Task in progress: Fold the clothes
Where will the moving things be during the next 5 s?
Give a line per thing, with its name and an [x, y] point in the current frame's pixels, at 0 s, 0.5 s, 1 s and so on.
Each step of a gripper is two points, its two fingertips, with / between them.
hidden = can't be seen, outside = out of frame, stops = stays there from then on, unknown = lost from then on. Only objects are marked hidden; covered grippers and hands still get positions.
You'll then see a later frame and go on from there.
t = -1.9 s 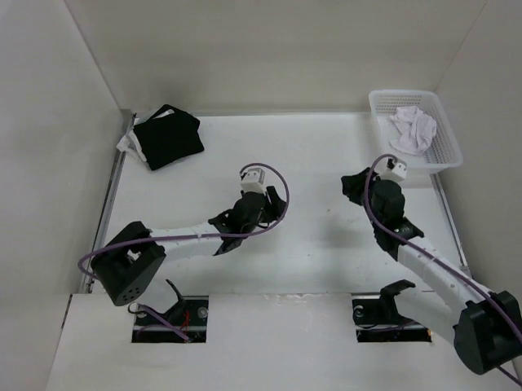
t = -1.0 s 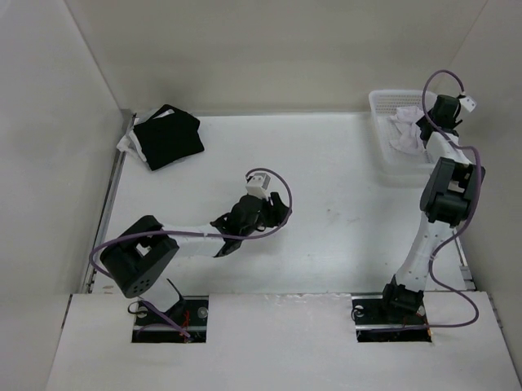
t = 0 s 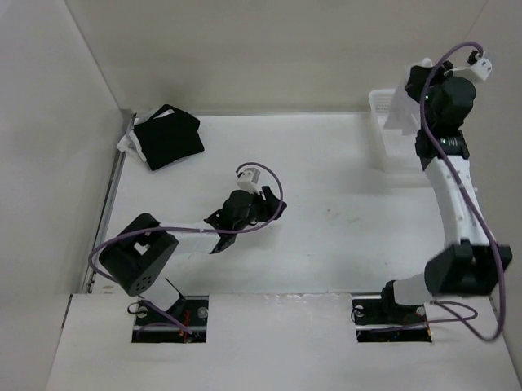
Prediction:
white tank top: [408, 101] [342, 163] [287, 216] [287, 216] [287, 216] [287, 216] [285, 213] [276, 202] [272, 206] [271, 203] [274, 170]
robot's left gripper: [273, 203]/[285, 204] [223, 185]/[233, 180] [206, 205]/[215, 199] [210, 224]/[219, 220] [216, 234]/[223, 230] [232, 249]/[239, 248] [241, 257]/[251, 257] [246, 225]/[249, 225] [211, 140]/[214, 141] [223, 135]/[227, 135] [223, 99]/[227, 99]
robot's right gripper: [416, 67]/[416, 67] [345, 105]/[345, 105] [316, 163]/[319, 165] [264, 262]/[272, 259] [252, 264]/[260, 262] [276, 237]/[276, 237] [281, 223]/[281, 223] [288, 207]/[288, 207] [354, 156]/[354, 156] [326, 125]/[326, 125] [326, 101]/[326, 101]

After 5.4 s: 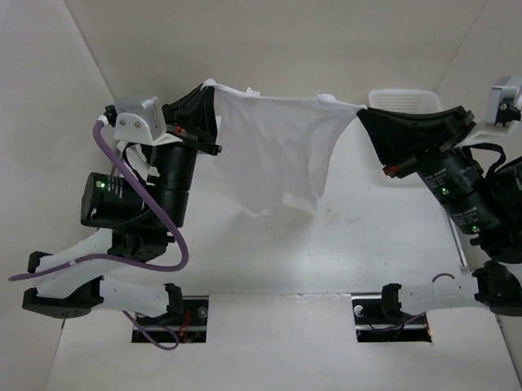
white tank top: [276, 147] [280, 170] [274, 187] [273, 188] [273, 188] [273, 188] [271, 188] [268, 187] [268, 187] [267, 184] [266, 174]
robot's left gripper: [203, 83]/[208, 83] [221, 80]/[226, 80] [227, 100]/[238, 100] [244, 188]/[248, 188] [231, 251]/[240, 248] [241, 250]/[249, 247] [242, 247]/[245, 246] [221, 234]/[223, 232] [218, 237]/[220, 236] [217, 235]/[219, 234] [178, 152]/[181, 151]
robot's right gripper: [363, 103]/[363, 103] [341, 66]/[341, 66] [314, 94]/[319, 95] [306, 173]/[306, 173] [315, 211]/[315, 211] [317, 218]/[317, 218] [315, 218]/[319, 218] [323, 236]/[330, 238] [323, 238]/[328, 240] [324, 229]/[324, 229] [373, 134]/[373, 134]

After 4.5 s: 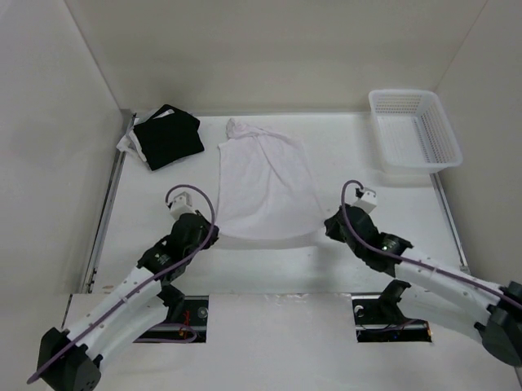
white tank top: [267, 184] [266, 174] [266, 165] [266, 158] [263, 167] [260, 183] [261, 178] [263, 166] [264, 159] stops
robot's left gripper: [214, 228]/[217, 227] [163, 137]/[165, 136] [173, 88]/[176, 86] [192, 76]/[194, 74] [179, 87]/[182, 86] [198, 214]/[200, 213] [201, 223]/[203, 222] [215, 129]/[217, 128] [207, 157]/[213, 152] [207, 194]/[213, 187] [210, 187]/[214, 182]
robot's right gripper: [326, 221]/[326, 221] [394, 110]/[394, 110] [356, 67]/[356, 67] [320, 47]/[320, 47] [344, 80]/[344, 80] [309, 245]/[309, 245] [308, 238]/[308, 238] [314, 134]/[314, 134] [312, 154]/[313, 154] [313, 192]/[315, 193] [312, 192]/[318, 195]

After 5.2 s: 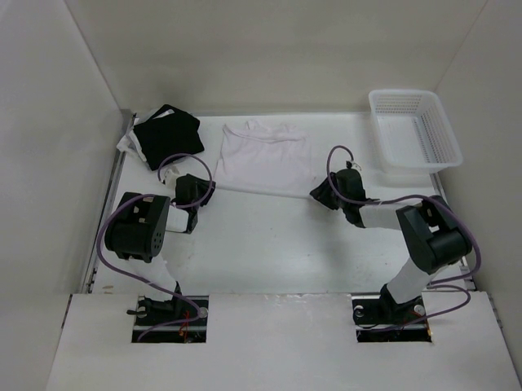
white tank top: [264, 159] [264, 159] [265, 165] [260, 200] [263, 233] [267, 206] [269, 204] [270, 208] [271, 213] [272, 213] [283, 213]
robot's left gripper: [211, 187]/[213, 183] [212, 187]/[213, 185] [212, 186]/[213, 185] [174, 159]/[175, 158] [200, 177]/[201, 175] [215, 156]/[216, 155] [209, 179]/[211, 178] [209, 201]/[211, 200] [207, 218]/[209, 215] [205, 216]/[208, 213] [220, 213]/[224, 210]
robot's right gripper: [312, 192]/[317, 196] [310, 193]/[312, 195] [312, 194]/[312, 194] [342, 180]/[342, 180] [326, 182]/[326, 182] [317, 157]/[317, 157] [326, 178]/[326, 178] [327, 210]/[327, 210] [327, 224]/[331, 227] [317, 216]/[322, 219] [336, 205]/[336, 205]

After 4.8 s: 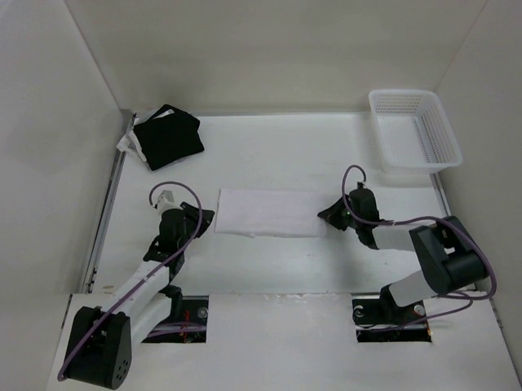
white tank top: [272, 213] [301, 212] [287, 211] stops
robot's left gripper: [209, 215]/[212, 211] [227, 211]/[230, 209] [224, 204]/[227, 201] [236, 206]/[240, 203] [258, 207]/[263, 205] [260, 206]/[263, 205] [260, 205]/[262, 204] [252, 221]/[255, 219] [272, 211]/[275, 210] [259, 222]/[263, 221] [234, 209]/[243, 206]
robot's right gripper: [319, 214]/[319, 214] [341, 192]/[341, 192] [275, 194]/[278, 194] [278, 197]/[278, 197] [289, 215]/[289, 215] [294, 220]/[295, 220] [304, 220]/[308, 221] [308, 213]/[308, 213] [303, 210]/[303, 210] [310, 215]/[310, 215] [328, 194]/[337, 197]

